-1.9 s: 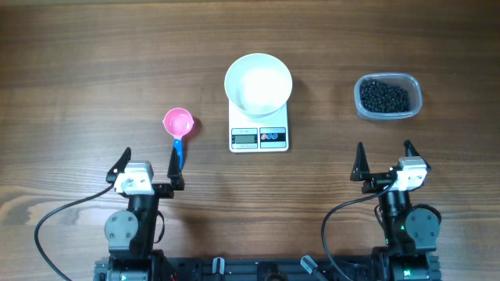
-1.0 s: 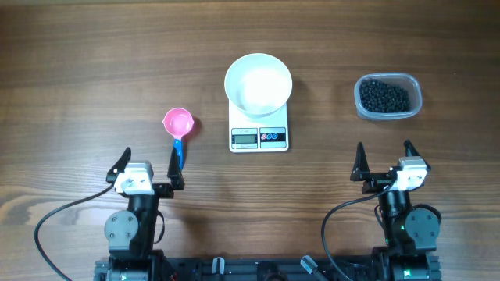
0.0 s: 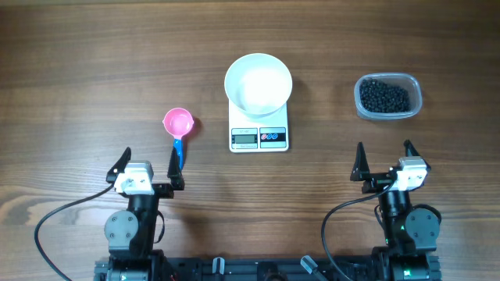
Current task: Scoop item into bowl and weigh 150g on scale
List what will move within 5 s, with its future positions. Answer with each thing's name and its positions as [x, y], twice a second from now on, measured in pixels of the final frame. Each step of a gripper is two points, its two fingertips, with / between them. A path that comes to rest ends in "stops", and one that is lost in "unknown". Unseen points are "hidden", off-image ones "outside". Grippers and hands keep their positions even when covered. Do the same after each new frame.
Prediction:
pink scoop with blue handle: [178, 131] [178, 131] [178, 131] [178, 131] [178, 131] [178, 131] [178, 131] [178, 129] [179, 119] [183, 111] [181, 106]
robot's left gripper: [128, 150]/[171, 149] [128, 150]/[171, 149] [128, 150]/[171, 149] [180, 147]/[218, 178] [151, 132]/[195, 151] [153, 133]/[184, 120] [151, 158]/[179, 143] [171, 151]/[191, 145] [181, 147]/[185, 146] [203, 120]/[203, 120] [216, 129]/[216, 129]
robot's right gripper: [360, 144]/[404, 141] [360, 144]/[404, 141] [360, 144]/[404, 141] [360, 144]/[404, 141] [360, 144]/[403, 141] [360, 144]/[403, 141] [360, 144]/[403, 141] [360, 144]/[403, 141] [360, 144]/[403, 141] [360, 144]/[403, 141] [356, 156]/[368, 138]

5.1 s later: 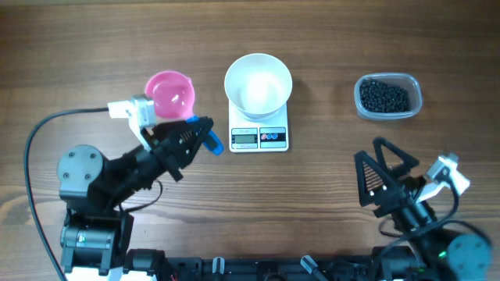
pink scoop with blue handle: [180, 105] [211, 61] [218, 60] [226, 60] [228, 58] [258, 51] [363, 69] [384, 82] [394, 56] stops
robot's left gripper: [211, 121]/[211, 121] [247, 79]/[247, 80] [259, 73]/[259, 73] [260, 73]/[261, 73] [260, 72]/[261, 72] [263, 86]/[276, 86] [218, 139]/[248, 131] [178, 143]/[215, 130] [192, 169]/[232, 163] [222, 168]/[260, 161] [224, 149]/[260, 144]
robot's right gripper: [358, 153]/[374, 139] [281, 128]/[275, 120] [269, 90]/[265, 92] [265, 93]/[261, 95] [263, 92]/[262, 92] [286, 70]/[286, 70] [395, 90]/[397, 90] [387, 98]/[389, 98] [398, 65]/[400, 66] [403, 81]/[405, 81] [399, 79]/[401, 80]

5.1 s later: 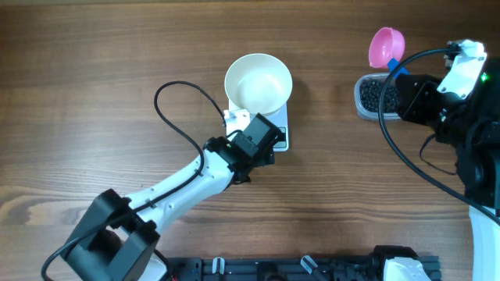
pink scoop with blue handle: [392, 56] [392, 56] [392, 56] [392, 56] [392, 56] [392, 56] [392, 56] [392, 57] [394, 48] [404, 32] [425, 34]
robot's left gripper: [225, 148]/[261, 143] [227, 137]/[264, 135] [222, 131]/[257, 128] [227, 132]/[262, 132] [227, 132]/[262, 132] [226, 133]/[261, 133] [227, 132]/[262, 132] [209, 140]/[250, 141] [193, 155]/[235, 160] stops
robot's right gripper: [399, 79]/[401, 80] [399, 79]/[401, 80] [399, 79]/[401, 80] [399, 79]/[401, 79] [399, 79]/[401, 79] [399, 79]/[401, 79] [399, 79]/[401, 79] [398, 85]/[399, 85] [401, 73]/[403, 74] [401, 50]/[403, 50] [430, 58]/[432, 59]

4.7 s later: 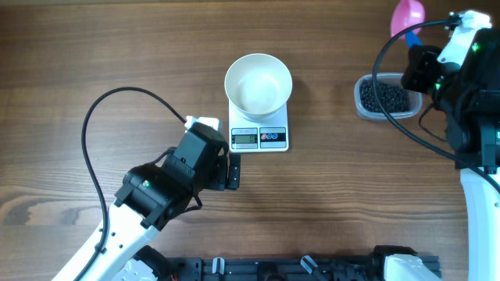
pink scoop with blue handle: [411, 28] [434, 38] [439, 20] [430, 14] [425, 12] [418, 14] [416, 14] [416, 14] [413, 27] [410, 69] [404, 84]
robot's left gripper: [195, 156]/[236, 161] [195, 156]/[236, 161] [195, 156]/[236, 161] [195, 156]/[236, 161] [200, 147]/[241, 152] [189, 127]/[228, 137] [209, 119]/[246, 135] [216, 117]/[254, 134] stops
robot's right gripper: [414, 50]/[416, 50] [432, 58]/[433, 59] [440, 41]/[443, 42] [429, 37]/[432, 38] [426, 34]/[429, 34] [418, 35]/[420, 35] [418, 34]/[420, 34] [418, 33]/[420, 33] [416, 41]/[418, 41] [417, 82]/[419, 82] [403, 99]/[405, 99]

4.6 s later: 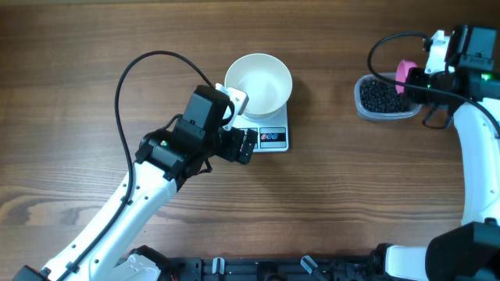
pink scoop with blue handle: [409, 78] [402, 86] [396, 93] [391, 98] [391, 98] [392, 98] [392, 97] [391, 96] [391, 94] [394, 87] [396, 81]
robot's right gripper: [413, 88]/[414, 88] [398, 100]/[399, 100] [399, 105]/[400, 105] [395, 107]/[396, 107] [398, 106]/[399, 106] [402, 105]/[404, 106] [403, 103]/[404, 104] [403, 103]/[404, 104] [405, 103]/[406, 103] [412, 101]/[413, 102] [426, 101]/[427, 102]

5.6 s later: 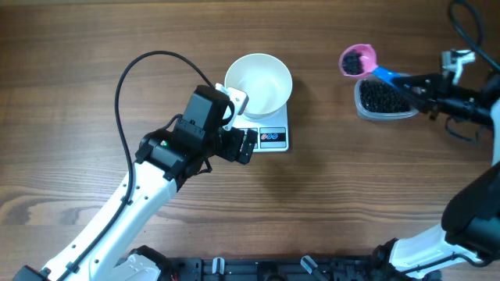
pink scoop with blue handle: [368, 66] [284, 66] [278, 59] [272, 61] [275, 53] [328, 62] [405, 83] [399, 96] [394, 98] stops
robot's right gripper: [392, 82]/[392, 83] [309, 75]/[310, 75] [297, 69]/[298, 69] [288, 73]/[290, 72] [288, 66]/[289, 65] [354, 63]/[355, 62] [416, 98]/[418, 98] [398, 104]/[400, 104] [394, 108]/[395, 109] [394, 110]/[395, 110] [401, 110]/[402, 111]

